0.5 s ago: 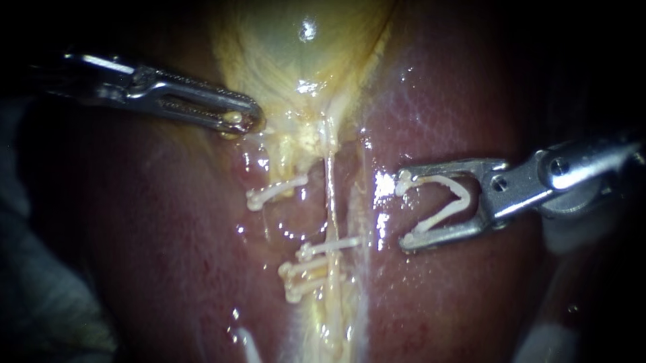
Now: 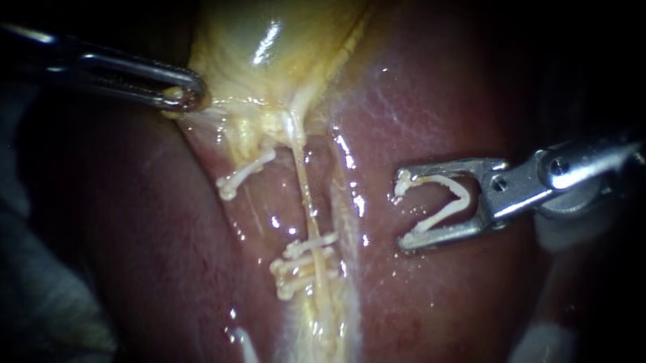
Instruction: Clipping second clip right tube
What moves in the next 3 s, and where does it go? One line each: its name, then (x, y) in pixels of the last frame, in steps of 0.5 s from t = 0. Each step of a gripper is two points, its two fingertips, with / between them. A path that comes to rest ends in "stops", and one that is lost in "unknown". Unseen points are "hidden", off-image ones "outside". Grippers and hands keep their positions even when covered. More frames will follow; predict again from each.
open white clip: (432, 206) (404, 202) (377, 199) (346, 204) (319, 219) (310, 228) (308, 237)
closed white clip: (310, 245) (309, 245) (309, 245) (309, 247) (309, 251) (310, 256) (311, 260)
right gripper: (399, 172)/(399, 244) (373, 176)/(372, 235) (347, 179)/(344, 226) (319, 189)/(313, 227) (291, 205)/(285, 240) (275, 219)/(274, 250) (273, 231)/(273, 258)

